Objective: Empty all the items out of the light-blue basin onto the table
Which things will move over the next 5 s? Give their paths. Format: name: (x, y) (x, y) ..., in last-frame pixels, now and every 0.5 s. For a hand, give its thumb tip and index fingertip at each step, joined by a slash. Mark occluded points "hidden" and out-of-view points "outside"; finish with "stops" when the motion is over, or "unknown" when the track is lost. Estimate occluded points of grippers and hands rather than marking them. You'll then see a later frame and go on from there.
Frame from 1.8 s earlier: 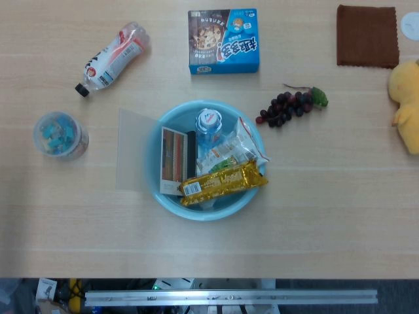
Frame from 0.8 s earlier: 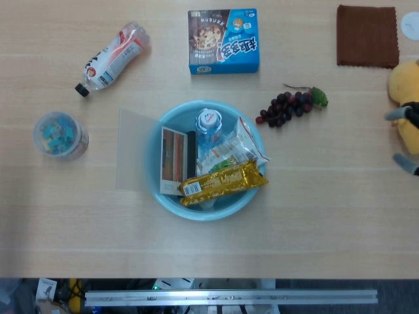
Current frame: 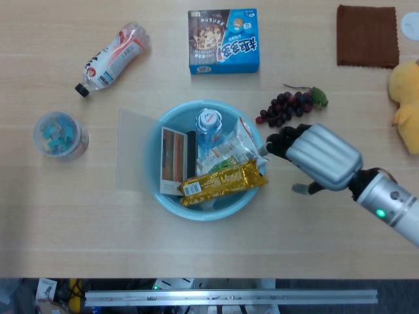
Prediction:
gold foil snack pack: (223, 183) (223, 183) (223, 183) (222, 183) (228, 175) (269, 152) (335, 144) (348, 147) (335, 152) stops
right robot hand: (294, 188)/(261, 152) (279, 190)/(250, 157) (264, 192)/(239, 162) (251, 190)/(230, 165) (256, 183)/(238, 158) (300, 164)/(281, 135) (365, 159)/(349, 127) (378, 159)/(363, 122) (376, 157)/(350, 95) (329, 163)/(296, 120) (304, 158)/(268, 119)

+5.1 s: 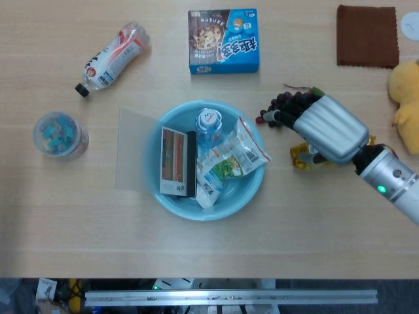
small water bottle with white cap: (209, 132) (209, 132) (209, 132) (209, 132) (210, 133) (218, 116) (260, 78) (279, 74) (286, 70) (288, 69) (288, 66)
right robot hand: (300, 156)/(264, 117) (259, 148)/(226, 106) (228, 138)/(198, 93) (219, 137)/(191, 103) (217, 139)/(200, 113) (226, 127)/(210, 99) (266, 91)/(257, 58) (283, 85)/(277, 54) (288, 81)/(285, 51) (292, 82)/(287, 43) (295, 71)/(284, 23)

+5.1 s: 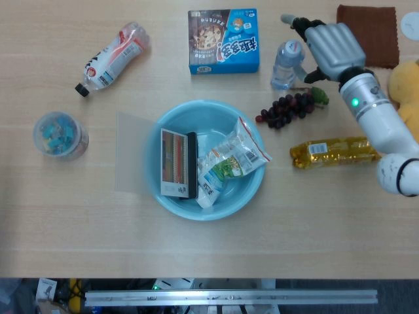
left robot hand: outside outside (37, 162)/(52, 112) (76, 157)/(101, 115) (104, 156)/(138, 124) (105, 159)/(142, 134) (117, 163)/(151, 143) (126, 163)/(151, 148) (132, 164)/(150, 155) (136, 164)/(147, 158) (137, 163)/(144, 158)
right robot hand: (296, 67)/(283, 18) (343, 70)/(331, 11) (394, 86)/(388, 20) (404, 91)/(400, 24) (413, 92)/(412, 25) outside outside outside outside outside outside

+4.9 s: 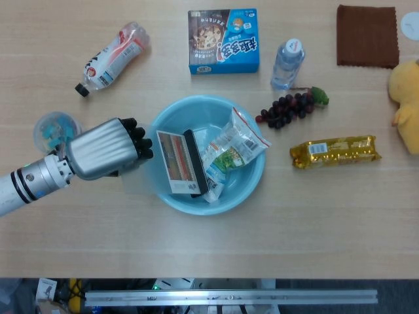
clear sign holder with black base: (160, 160) (162, 152) (155, 128) (119, 92) (95, 81) (75, 83) (56, 93) (61, 107) (69, 111) (73, 101) (73, 100)
left robot hand: (138, 164)/(145, 159) (133, 160)/(138, 154) (121, 137)/(123, 130) (97, 114)/(99, 103) (70, 106)/(72, 94) (45, 109)/(48, 95) (29, 119)/(33, 106) (31, 122)/(37, 108) (37, 116)/(46, 100) (46, 104)/(59, 82) (43, 100)/(58, 68)

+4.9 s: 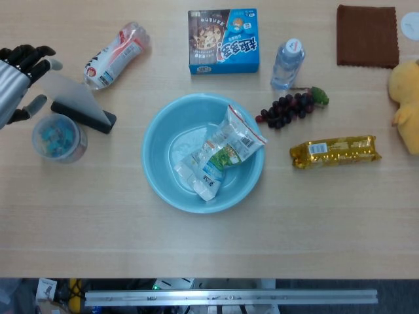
white and green snack bag: (220, 153) (220, 153) (220, 153) (220, 153) (220, 153) (220, 153) (220, 153) (220, 153) (228, 153) (239, 153) (244, 152)
light-blue basin: (203, 153) (203, 153) (203, 153) (203, 153) (203, 153) (203, 153) (203, 153) (203, 153) (212, 155) (227, 156) (232, 157)
left robot hand: (44, 97)/(60, 66) (38, 108)/(50, 73) (27, 116)/(36, 80) (28, 143)/(38, 112) (55, 174)/(70, 147) (86, 197)/(105, 173) (93, 187)/(113, 160) (107, 181)/(127, 153) (131, 185)/(148, 161) (148, 190)/(168, 165) (117, 169)/(137, 137)
right robot hand: outside (395, 120)/(385, 60) (354, 135)/(330, 83) (320, 142)/(290, 94) (324, 136)/(296, 85) (336, 128)/(312, 74) (348, 126)/(327, 69) (356, 125)/(336, 68) (362, 123)/(344, 65) (363, 125)/(346, 67) (337, 139)/(308, 86)

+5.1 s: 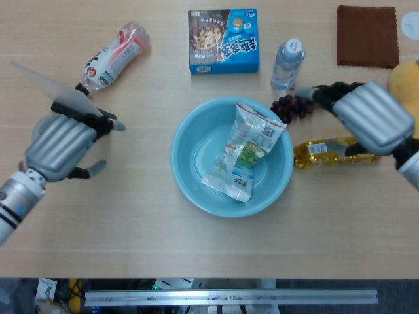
white and green snack bag: (244, 152) (244, 152) (244, 152) (244, 152) (243, 154) (238, 155) (232, 152) (242, 128) (288, 92) (338, 100) (335, 120)
left robot hand: (105, 162)/(124, 128) (62, 158)/(77, 118) (50, 163)/(50, 123) (45, 168)/(44, 126) (44, 169)/(50, 127) (43, 169)/(55, 126) (42, 168)/(54, 125) (40, 166)/(52, 123) (41, 165)/(54, 122) (47, 165)/(61, 123) (39, 158)/(53, 115)
right robot hand: (328, 143)/(296, 92) (282, 157)/(236, 113) (249, 167)/(205, 131) (247, 171)/(211, 138) (243, 172)/(212, 142) (237, 170)/(208, 141) (236, 165)/(209, 140) (251, 140)/(227, 115) (297, 106)/(277, 74) (347, 111)/(330, 83) (375, 109)/(350, 61)

